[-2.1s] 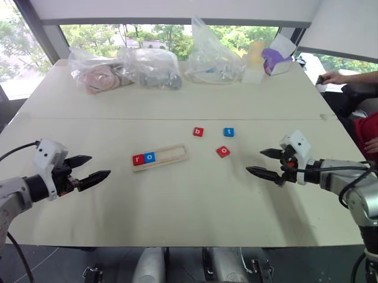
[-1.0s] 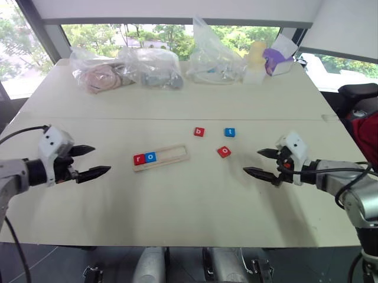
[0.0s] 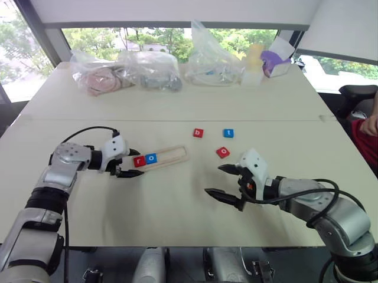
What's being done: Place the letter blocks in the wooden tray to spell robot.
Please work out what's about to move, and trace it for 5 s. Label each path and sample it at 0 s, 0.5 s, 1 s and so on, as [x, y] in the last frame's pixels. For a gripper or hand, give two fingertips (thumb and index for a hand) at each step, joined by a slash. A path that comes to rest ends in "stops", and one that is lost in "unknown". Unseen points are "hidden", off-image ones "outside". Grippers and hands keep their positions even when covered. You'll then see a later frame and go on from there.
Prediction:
wooden tray: [161, 159] [172, 164] [174, 165] [167, 166] [171, 166] [167, 166] [166, 167] [169, 166] stops
red letter r block: [139, 162] [151, 163] [153, 163] [147, 165] [149, 165] [146, 165] [144, 165] [146, 165] [149, 164] stops
blue letter o block: [151, 159] [162, 162] [164, 163] [158, 164] [160, 164] [157, 165] [156, 165] [158, 165] [160, 163] stops
red letter b block: [198, 133] [200, 133] [199, 133] [192, 133] [194, 132] [190, 133] [189, 133] [190, 132] [218, 146] [236, 168] [236, 168]
blue letter t block: [228, 133] [230, 134] [231, 134] hidden hidden [221, 131] [220, 131] [221, 131] [225, 131] stops
left gripper: [141, 153]/[145, 173] [154, 154]/[153, 175] [151, 154]/[149, 177] [128, 159]/[127, 183] [125, 138]/[135, 159] [125, 137]/[138, 158] [126, 138]/[140, 158] [129, 139]/[144, 159] [145, 141]/[157, 163] [154, 145]/[164, 167] [153, 152]/[161, 175]
right gripper: [217, 167]/[204, 189] [223, 163]/[209, 185] [221, 157]/[205, 174] [207, 133]/[187, 146] [203, 123]/[181, 128] [199, 126]/[172, 131] [200, 128]/[178, 133] [196, 130]/[184, 133] [224, 143]/[211, 146] [247, 158]/[232, 161] [264, 143]/[241, 151]
person's hand: [360, 129]/[367, 136] [358, 131]/[364, 138] [353, 132]/[359, 139] [345, 126]/[350, 132] [348, 127]/[353, 133] [343, 125]/[347, 131] [341, 124]/[346, 130] [344, 126]/[349, 131] [348, 127]/[353, 133] stops

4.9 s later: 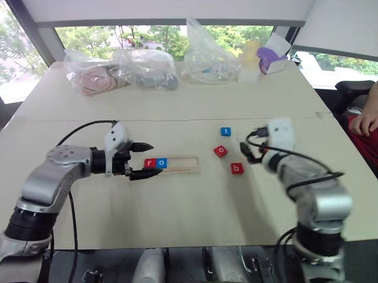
red letter b block: [237, 169] [234, 168] [234, 168] [193, 145] [179, 159] [172, 162] stops
red letter o block: [220, 152] [219, 152] [218, 152] [219, 152] hidden hidden [219, 152] [218, 152] [219, 151] [225, 148] [233, 162]
left gripper: [154, 147]/[163, 170] [149, 168]/[155, 196] [154, 172]/[157, 202] [120, 162]/[129, 187] [119, 166]/[127, 192] [118, 166]/[127, 190] [118, 163]/[128, 187] [138, 145]/[150, 169] [148, 143]/[157, 167] [152, 144]/[162, 167] [159, 140]/[168, 165]
right gripper: [268, 139]/[241, 143] [250, 157]/[243, 180] [237, 161]/[234, 175] [198, 140]/[194, 152] [183, 153]/[181, 165] [177, 154]/[174, 167] [174, 143]/[169, 163] [224, 129]/[207, 140] [228, 147]/[214, 156] [230, 144]/[220, 151] [239, 159]/[227, 164]

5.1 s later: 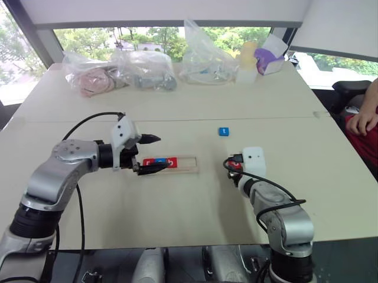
red letter o block: [234, 166] [234, 164] [235, 165] [237, 168] [233, 167] [226, 163] [226, 163] [227, 165] [226, 168] [224, 167] [223, 166]
left gripper: [161, 139]/[169, 165] [138, 144]/[143, 171] [115, 151]/[117, 180] [120, 164]/[121, 194] [125, 160]/[127, 189] [127, 161]/[130, 189] [126, 165]/[130, 193] [125, 170]/[131, 198] [127, 170]/[134, 198] [131, 166]/[137, 193] [136, 163]/[141, 189]
right gripper: [241, 163]/[229, 167] [247, 153]/[233, 165] [248, 144]/[241, 164] [239, 150]/[237, 171] [236, 150]/[233, 171] [232, 150]/[232, 171] [228, 154]/[231, 177] [224, 156]/[230, 175] [225, 160]/[230, 173] [229, 162]/[230, 174] [227, 156]/[228, 174]
person's hand: [346, 127]/[351, 134] [347, 126]/[352, 133] [347, 126]/[353, 132] [348, 126]/[353, 132] [353, 124]/[359, 131] [373, 117]/[377, 129] [374, 121]/[377, 131] [372, 121]/[376, 133] [370, 123]/[375, 136] [371, 122]/[375, 134] [371, 120]/[375, 133]

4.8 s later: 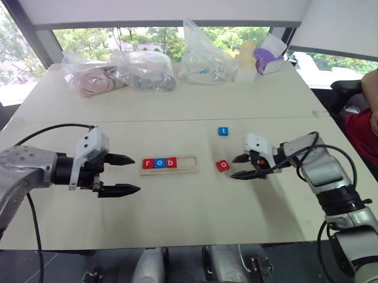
red letter o block: [223, 166] [223, 166] [223, 166] [210, 164] [196, 162] [185, 159] stops
left gripper: [135, 162]/[141, 188] [136, 165]/[142, 192] [125, 170]/[133, 196] [125, 167]/[133, 193] [126, 163]/[133, 190] [128, 163]/[134, 188] [129, 164]/[136, 189] [130, 164]/[138, 189] [132, 162]/[139, 187] [131, 164]/[139, 188] [130, 166]/[138, 190]
right gripper: [232, 162]/[230, 176] [220, 147]/[224, 170] [221, 154]/[227, 176] [209, 154]/[212, 173] [197, 154]/[196, 169] [187, 153]/[184, 166] [186, 153]/[182, 166] [184, 140]/[182, 163] [188, 152]/[184, 176] [191, 145]/[185, 168] [189, 143]/[184, 168]

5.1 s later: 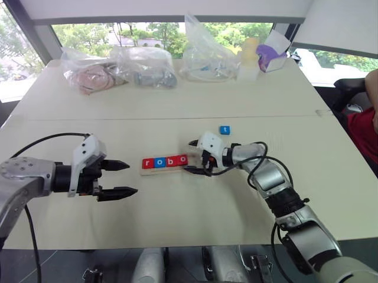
blue letter t block: [224, 130] hidden [224, 130] [224, 131] [224, 133] [242, 161] [240, 163] [241, 164] [239, 163] [238, 163] [210, 156]
left gripper: [130, 166]/[138, 190] [109, 150]/[119, 172] [150, 129]/[161, 150] [152, 137]/[163, 159] [155, 143]/[165, 167] [171, 153]/[177, 180] [169, 153]/[173, 179] [141, 155]/[143, 180] [148, 175]/[148, 205] [148, 173]/[149, 203] [131, 159]/[133, 188]
right gripper: [188, 143]/[183, 168] [227, 110]/[210, 122] [248, 121]/[226, 127] [231, 126]/[216, 134] [230, 131]/[218, 134] [249, 160]/[236, 163] [252, 159]/[226, 162] [245, 142]/[231, 159] [240, 154]/[235, 177] [239, 157]/[234, 169] [212, 150]/[209, 162]

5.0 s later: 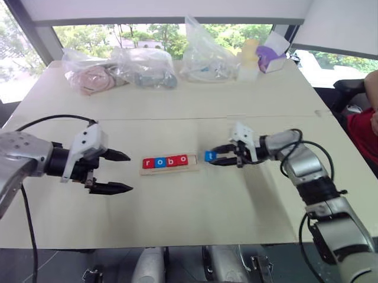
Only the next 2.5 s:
blue letter t block: [210, 156] [200, 156] [195, 157] [191, 159] stops
left gripper: [131, 159]/[133, 188] [132, 161]/[136, 189] [134, 158]/[140, 185] [135, 156]/[142, 183] [136, 156]/[142, 182] [137, 154]/[144, 180]
right gripper: [212, 150]/[209, 162] [201, 150]/[199, 162] [196, 151]/[195, 163] [192, 153]/[191, 165] [190, 141]/[189, 163] [203, 127]/[196, 148]

